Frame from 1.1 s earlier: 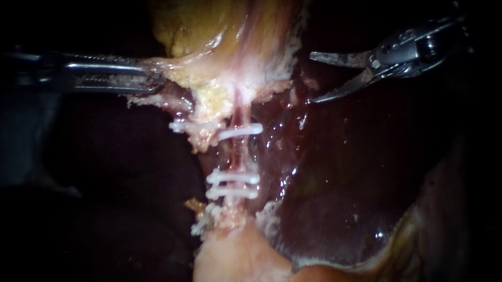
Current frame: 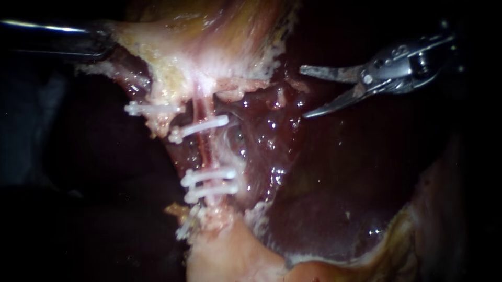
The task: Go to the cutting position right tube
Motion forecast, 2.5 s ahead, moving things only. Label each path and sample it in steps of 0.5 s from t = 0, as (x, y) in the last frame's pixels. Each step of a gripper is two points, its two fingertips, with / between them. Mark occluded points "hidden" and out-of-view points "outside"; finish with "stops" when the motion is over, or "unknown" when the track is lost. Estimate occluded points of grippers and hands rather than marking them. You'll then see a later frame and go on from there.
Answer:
right gripper: (300, 70)/(303, 116) (264, 101)/(257, 144) (228, 132)/(212, 171) (184, 145)/(184, 184) (158, 149)/(160, 185) (148, 151)/(150, 189)

